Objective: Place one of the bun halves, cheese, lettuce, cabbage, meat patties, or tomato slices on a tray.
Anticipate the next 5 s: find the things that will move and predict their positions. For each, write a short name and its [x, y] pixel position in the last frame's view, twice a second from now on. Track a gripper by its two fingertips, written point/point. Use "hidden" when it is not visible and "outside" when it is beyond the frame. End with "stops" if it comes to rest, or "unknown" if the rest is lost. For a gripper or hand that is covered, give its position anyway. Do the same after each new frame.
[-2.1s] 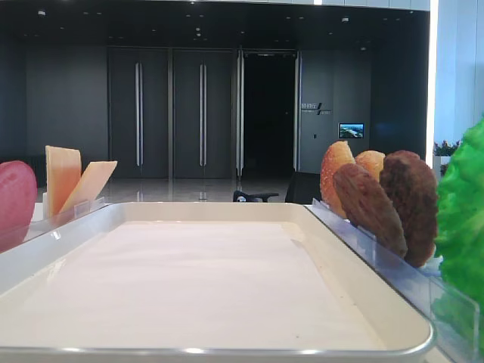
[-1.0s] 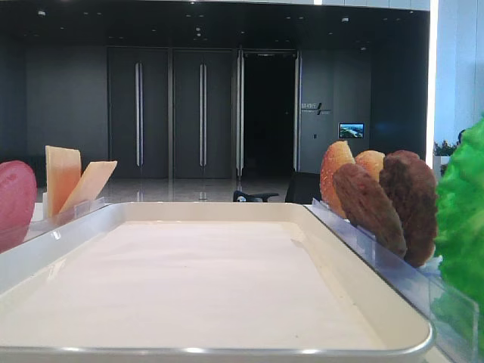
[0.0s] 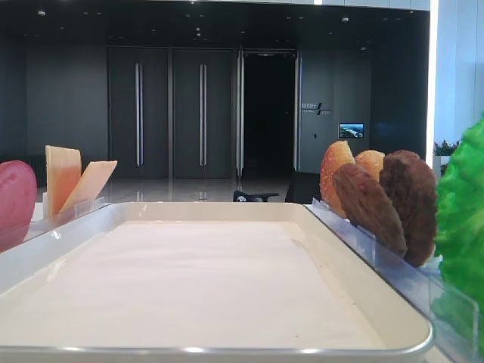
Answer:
bottom bun half with pale cut face: hidden hidden hidden hidden hidden hidden hidden [29, 55] [64, 44] [121, 94] [164, 167]
robot's left gripper: outside outside outside outside outside outside outside outside [14, 18]/outside [106, 85]/[119, 64] [137, 167]/[150, 147]

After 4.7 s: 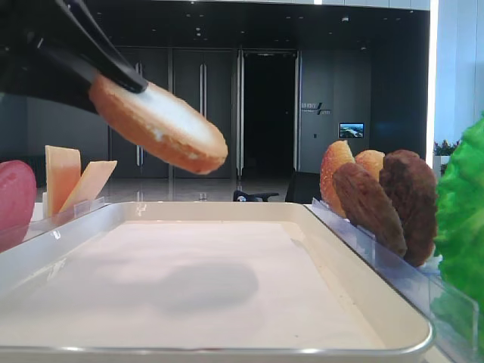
bottom bun half with pale cut face: [158, 123] [170, 199] [210, 213] [212, 225] [205, 238] [198, 245] [198, 245] [193, 268] stops
robot's left gripper: [133, 121]/[146, 100] [145, 190]/[157, 171] [184, 198]/[196, 180] [187, 218]/[199, 200] [180, 228]/[193, 210] [172, 235]/[185, 217] [166, 232]/[209, 180] [146, 188]/[194, 143] [70, 129]/[120, 100] outside outside

